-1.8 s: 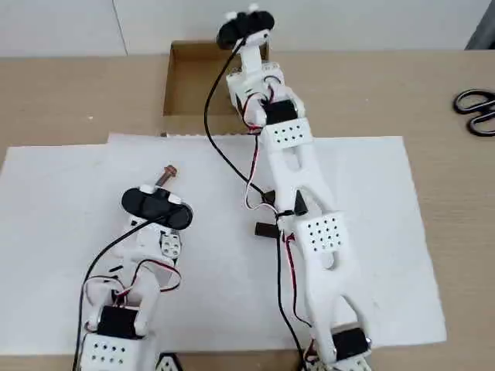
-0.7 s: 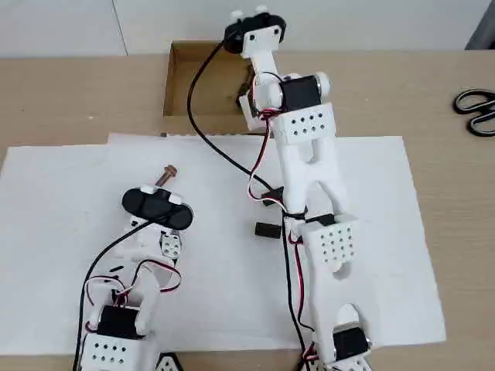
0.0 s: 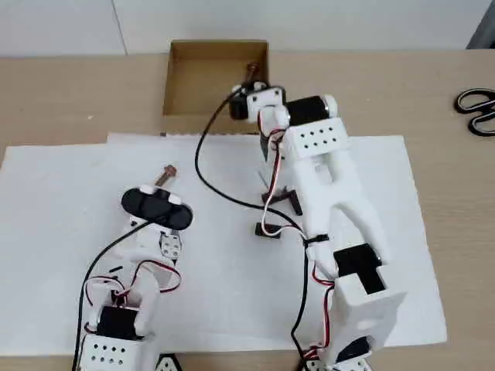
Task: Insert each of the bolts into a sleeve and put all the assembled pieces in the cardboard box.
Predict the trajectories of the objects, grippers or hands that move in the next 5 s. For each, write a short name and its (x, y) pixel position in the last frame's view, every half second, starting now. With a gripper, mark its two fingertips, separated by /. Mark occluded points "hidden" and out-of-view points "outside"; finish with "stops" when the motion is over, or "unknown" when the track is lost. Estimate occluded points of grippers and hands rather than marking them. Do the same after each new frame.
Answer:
dark cylindrical sleeve: (297, 203) (297, 203) (297, 203) (299, 203) (301, 197) (330, 190) (345, 206) (359, 221) (357, 245) stops
left gripper: (160, 210)/(169, 213) (160, 210)/(169, 213) (160, 210)/(169, 213) (160, 210)/(169, 213) (159, 209)/(168, 212) (145, 195)/(153, 197) (148, 180)/(163, 186) (152, 166)/(173, 175) (147, 165)/(166, 175) (150, 176)/(167, 185) (154, 180)/(165, 187)
right gripper: (270, 188)/(295, 180) (283, 202)/(308, 195) (286, 205)/(308, 197) (290, 206)/(308, 199) (294, 199)/(308, 194) (322, 191)/(337, 187) (336, 205)/(352, 203) (350, 220)/(367, 219) (348, 243)/(365, 243) stops

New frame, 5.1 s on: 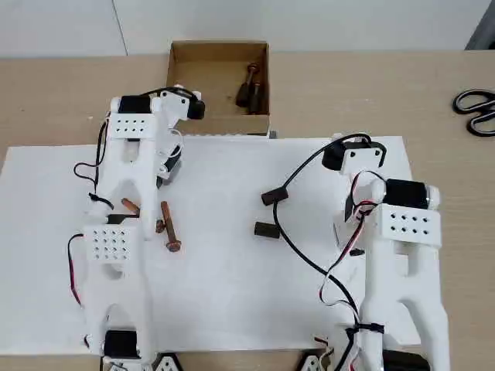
rusty bolt: hidden (166, 166) (157, 178) (153, 197) (159, 205) (194, 208) (212, 216) (224, 229) (234, 243) (236, 247) (238, 251)
dark cylindrical sleeve: (357, 245) hidden (346, 235) hidden hidden (234, 245) (234, 245) (234, 244) hidden hidden hidden
left gripper: (155, 180)/(165, 187) (162, 159)/(174, 166) (151, 170)/(164, 173) (142, 190)/(156, 185) (142, 199)/(156, 189) (178, 201)/(192, 191) (197, 207)/(212, 200) (210, 218)/(225, 214) (220, 231)/(236, 233) (217, 227)/(236, 248) (213, 222)/(237, 264)
right gripper: (348, 243)/(365, 243) (357, 236)/(374, 235) (343, 235)/(361, 232) (320, 231)/(337, 225) (267, 239)/(280, 231) (235, 250)/(247, 240) (230, 252)/(242, 241) stops

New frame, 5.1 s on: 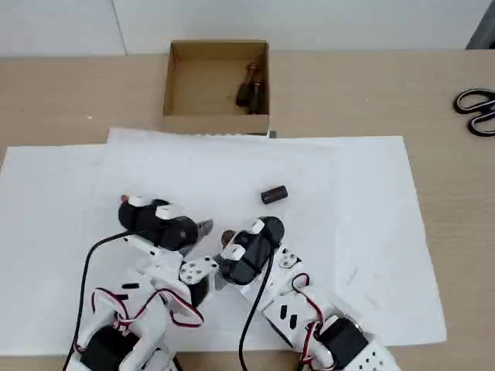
rusty bolt: (239, 252) (264, 232) (286, 207) hidden hidden hidden hidden (235, 89) stops
dark cylindrical sleeve: hidden hidden (291, 193) hidden hidden hidden hidden hidden (237, 82) stops
left gripper: (212, 221)/(237, 268) (170, 205)/(184, 217) (162, 209)/(171, 211) (160, 214)/(169, 216) (158, 213)/(166, 216) (158, 213)/(166, 216) (158, 213)/(166, 216) (158, 213)/(166, 216) (154, 211)/(162, 213) (145, 206)/(154, 208) (136, 202)/(146, 202)
right gripper: (230, 252)/(242, 242) (255, 233)/(268, 224) (277, 208)/(292, 199) (269, 125)/(284, 118) (246, 70)/(260, 64) (232, 73)/(244, 67) (231, 83)/(250, 70) (236, 92)/(257, 79) (251, 131)/(272, 119) (268, 172)/(287, 160) (279, 225)/(291, 207)

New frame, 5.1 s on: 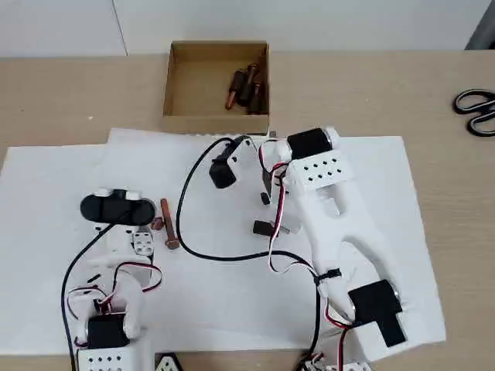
dark cylindrical sleeve: (266, 229) hidden hidden hidden hidden hidden hidden hidden hidden (381, 230) (380, 230)
left gripper: (135, 201)/(145, 202) (134, 199)/(143, 199) (134, 199)/(143, 199) (134, 199)/(143, 199) (134, 199)/(143, 199) (134, 199)/(143, 199) (138, 199)/(147, 200) (129, 190)/(138, 191) (116, 175)/(125, 180) (120, 171)/(128, 186) (129, 180)/(132, 205)
right gripper: (280, 233)/(291, 213) (268, 246)/(273, 222) (264, 240)/(268, 219) (263, 237)/(267, 221) (263, 237)/(267, 221) (277, 220)/(284, 205) (294, 208)/(306, 196) (333, 197)/(351, 195) (359, 215)/(376, 217) (373, 225)/(390, 230) (373, 225)/(390, 230)

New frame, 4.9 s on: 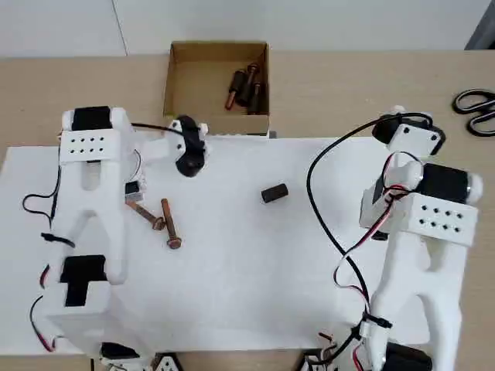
rusty bolt: (144, 213) (144, 213) (144, 213) (144, 213) (143, 214) (143, 214) (142, 214) (142, 214) (145, 214) (148, 208) (146, 177)
rusty bolt: (170, 224) (170, 224) (170, 224) (170, 224) (172, 223) (178, 221) (178, 222) (178, 222) (181, 222) stops
left gripper: (128, 178)/(131, 202) (132, 187)/(135, 214) (136, 197)/(138, 226) (139, 198)/(141, 230) (141, 200)/(143, 225) (143, 206)/(145, 222) (144, 208)/(146, 221) (145, 208)/(147, 220) (150, 208)/(152, 220) (154, 202)/(156, 213) (150, 171)/(153, 183)
right gripper: (373, 225)/(390, 230) (372, 227)/(389, 232) (371, 230)/(388, 234) (371, 229)/(388, 234) (371, 229)/(388, 233) (371, 229)/(388, 233) (371, 229)/(388, 233) (371, 229)/(388, 233) (371, 229)/(388, 233) (369, 229)/(386, 232) (357, 226)/(376, 225)

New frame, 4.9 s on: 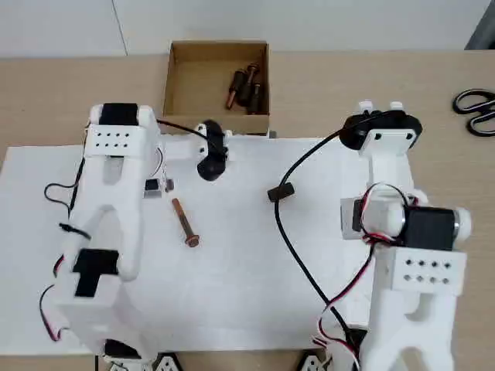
rusty bolt: (148, 185) (138, 145) (140, 157) (159, 173) (190, 190) (220, 207) (226, 212) (230, 219) (237, 229) (244, 238) (268, 228)
dark cylindrical sleeve: hidden (364, 213) hidden hidden (256, 226) (250, 230) (245, 231) (243, 232) (244, 234) (245, 236) (266, 223)
left gripper: (153, 180)/(154, 192) (139, 135)/(147, 146) (132, 148)/(144, 146) (140, 166)/(155, 155) (173, 184)/(187, 174) (205, 197)/(219, 189) (211, 201)/(226, 193) (213, 204)/(230, 206) (215, 207)/(236, 227) (218, 211)/(242, 247) (194, 203)/(211, 218)
right gripper: (358, 228)/(377, 228) (354, 217)/(374, 214) (332, 220)/(349, 216) (295, 223)/(310, 216) (251, 231)/(264, 223) (246, 236)/(258, 227) (241, 239)/(253, 229) (239, 240)/(252, 230) (239, 241)/(252, 231) (240, 242)/(252, 232) (260, 228)/(274, 218)

